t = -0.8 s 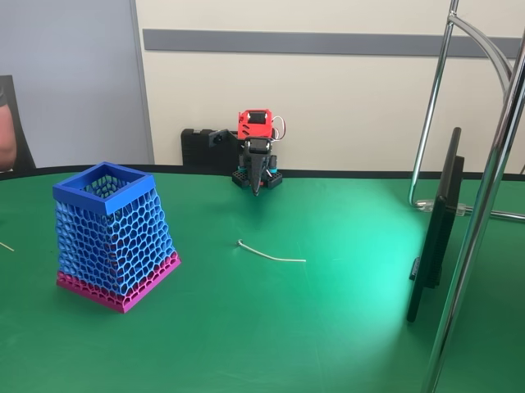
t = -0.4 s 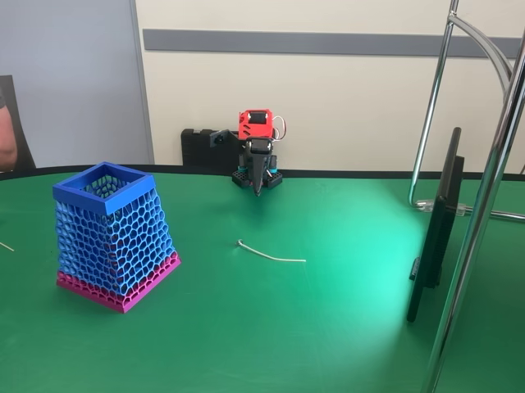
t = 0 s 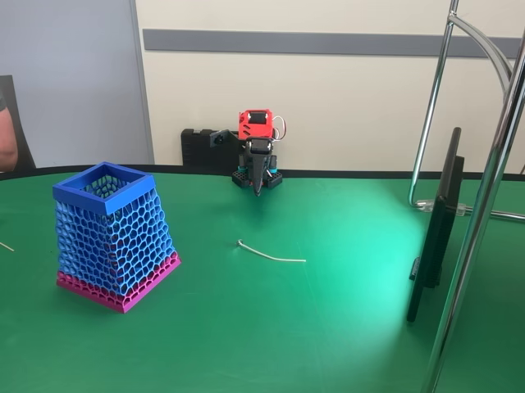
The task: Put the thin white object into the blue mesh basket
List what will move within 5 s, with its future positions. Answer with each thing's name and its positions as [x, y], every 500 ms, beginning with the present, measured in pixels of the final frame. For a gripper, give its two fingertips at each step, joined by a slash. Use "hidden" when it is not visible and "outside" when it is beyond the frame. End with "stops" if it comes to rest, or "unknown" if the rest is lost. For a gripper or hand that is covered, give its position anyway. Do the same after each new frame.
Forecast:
thin white curved stick: [270, 255] [270, 255] [270, 255] [270, 255] [270, 255] [270, 255] [270, 255] [269, 255] [267, 255] [262, 257] [256, 252]
gripper: [258, 197]/[258, 197] [257, 199]/[257, 199] [260, 199]/[260, 199] [266, 204]/[266, 204] [263, 216]/[263, 216] [254, 231]/[248, 233] [248, 240]/[241, 242] [244, 245]/[239, 246] [243, 245]/[239, 247] [238, 244]/[236, 245] [237, 244]/[236, 244]

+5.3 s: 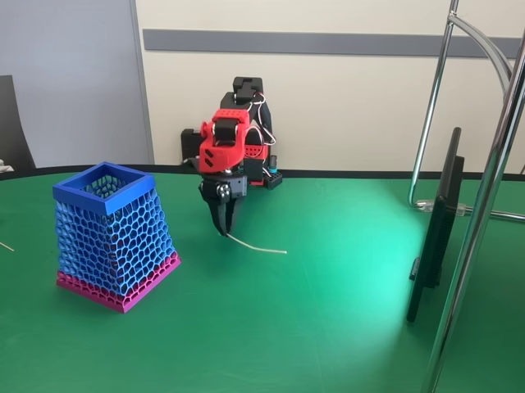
thin white curved stick: [253, 246] [220, 181] [172, 135] [118, 116] [113, 159] [119, 182] hidden hidden hidden hidden hidden
gripper: [226, 237]/[225, 237] [179, 171]/[178, 170] [149, 108]/[150, 107] [103, 68]/[104, 67] [98, 119]/[99, 118] [106, 152]/[108, 152] [137, 159]/[155, 159] [190, 146]/[195, 145] [237, 165]/[237, 165] [252, 177]/[252, 177] [260, 193]/[260, 193]

